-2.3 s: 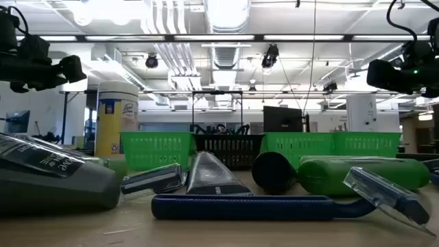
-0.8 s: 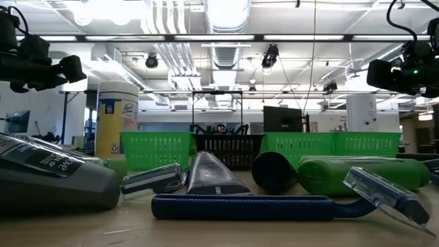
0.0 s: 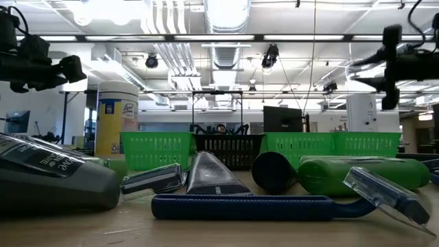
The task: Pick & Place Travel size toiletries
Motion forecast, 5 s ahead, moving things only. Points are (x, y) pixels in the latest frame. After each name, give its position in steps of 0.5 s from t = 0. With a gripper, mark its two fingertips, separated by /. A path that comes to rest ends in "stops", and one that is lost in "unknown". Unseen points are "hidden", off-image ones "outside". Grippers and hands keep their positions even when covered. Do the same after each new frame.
dark grey toiletry bottle: hidden hidden hidden hidden hidden hidden hidden hidden hidden (401, 75) (366, 97)
robot's right gripper: (350, 64)/(350, 76) (344, 21)/(341, 34) (364, 34)/(365, 49) outside outside outside outside outside outside outside (348, 109)/(373, 118)

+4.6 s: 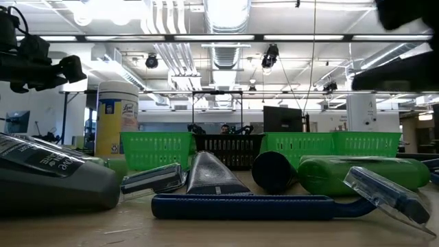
dark grey toiletry bottle: (401, 75) (357, 103) hidden hidden hidden hidden hidden hidden hidden hidden hidden
green shampoo bottle: (348, 169) (348, 169) (348, 169) (348, 169) (348, 169) (348, 169) (348, 169) (334, 139) (310, 87) (284, 101) hidden
robot's left gripper: (67, 83)/(84, 80) (67, 83)/(84, 80) (67, 83)/(84, 80) (67, 83)/(84, 80) (67, 83)/(84, 80) (67, 83)/(84, 80) (67, 84)/(84, 80) (67, 84)/(85, 81) (67, 85)/(85, 81) (66, 85)/(84, 82) (55, 80)/(76, 82)
robot's right gripper: (437, 86)/outside (345, 113)/(369, 121) (325, 134)/(354, 142) (312, 116)/(346, 129) (324, 108)/(350, 124) (340, 114)/(347, 130) (352, 154)/(345, 160) (343, 181)/(347, 181) (318, 118)/(321, 124) (261, 99)/(273, 107) (259, 117)/(283, 127)

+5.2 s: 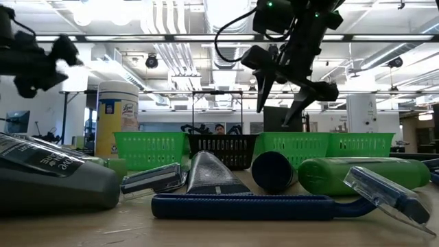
dark grey toiletry tube: hidden hidden hidden hidden hidden hidden hidden hidden (74, 83) (156, 45) (188, 54)
robot's left gripper: (69, 78)/(83, 65) (104, 10)/outside (129, 57)/(125, 32) (55, 37)/outside outside outside outside outside (60, 96)/(58, 90) (144, 67)/(144, 63) (175, 74)/(177, 71)
robot's right gripper: (258, 113)/(284, 125) (258, 112)/(284, 124) (248, 94)/(269, 107) (254, 91)/(274, 102) (255, 91)/(276, 103) (255, 90)/(278, 103) (261, 92)/(285, 105) (263, 92)/(283, 104) (220, 31)/(234, 65) (195, 20)/(214, 64) (194, 24)/(212, 63)

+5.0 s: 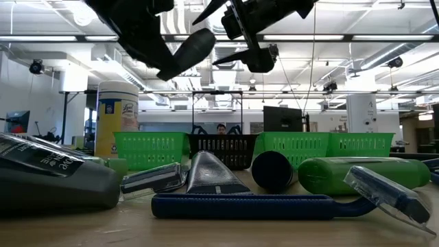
dark grey toiletry tube: (188, 54) (203, 51) (237, 66) (340, 81) hidden hidden hidden hidden hidden hidden hidden
dark grey toiletry bottle: (49, 165) (49, 165) (49, 165) (49, 165) (49, 165) (49, 165) (49, 164) (49, 164) (65, 149) (144, 80) (193, 32)
robot's left gripper: (175, 74)/(177, 71) (187, 72)/(189, 69) (173, 74)/(176, 69) (144, 76)/(149, 73) (124, 93)/(125, 86) (38, 131)/(29, 101) outside (20, 179)/(2, 176) (40, 172)/(25, 174) (151, 63)/(147, 51) (191, 55)/(188, 45)
robot's right gripper: (194, 24)/(212, 63) (195, 35)/(210, 64) (228, 61)/(240, 77) (338, 96)/(354, 98) (330, 124)/(353, 123) (331, 95)/(358, 100) (331, 100)/(359, 104) (324, 95)/(350, 103) (294, 66)/(315, 88) (238, 6)/(255, 53) outside/(215, 37)

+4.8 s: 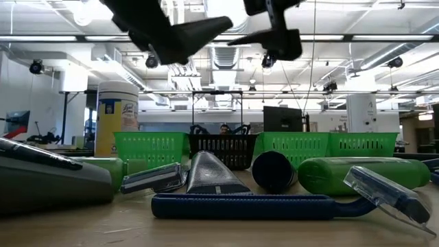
dark grey toiletry bottle: (191, 38) (196, 21) (194, 28) (194, 32) (195, 30) (195, 29) (255, 56) (315, 82) (348, 115) (346, 134) (342, 137)
robot's left gripper: (183, 61)/(180, 51) (190, 47)/(188, 36) (188, 52)/(185, 43) (186, 53)/(184, 44) (185, 54)/(182, 46) (186, 53)/(183, 45) (185, 54)/(182, 45) (148, 75)/(148, 67) (125, 94)/(124, 81) (60, 94)/(16, 30) outside
robot's right gripper: outside/(228, 43) outside/(214, 34) (207, 20)/(211, 30) (210, 20)/(215, 34) outside/(219, 41) (194, 3)/(208, 42) (199, 15)/(205, 33) (282, 76)/(290, 83) (349, 115)/(361, 113) (331, 112)/(354, 107) (328, 102)/(353, 98)

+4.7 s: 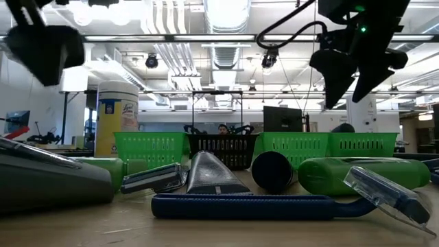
grey Dove Men+Care bottle: (43, 178) (50, 184) (58, 189) (59, 189) (117, 79) (197, 9) (250, 26) (284, 62) (311, 95) (315, 114) (318, 133)
robot's left gripper: (47, 81)/outside outside outside (4, 201)/outside (80, 83)/(62, 62) (222, 38)/(232, 20) (238, 29)/(248, 8) (236, 32)/(247, 11) (183, 71)/(196, 53) (162, 87)/(172, 75) (101, 119)/(71, 92)
robot's right gripper: (329, 108)/(354, 103) (334, 96)/(355, 92) (332, 78)/(351, 77) (335, 85)/(353, 86) outside/(309, 46) outside/(266, 30) outside/(261, 27) outside/(258, 16) (338, 80)/(345, 84) (335, 111)/(346, 111) (329, 102)/(349, 104)

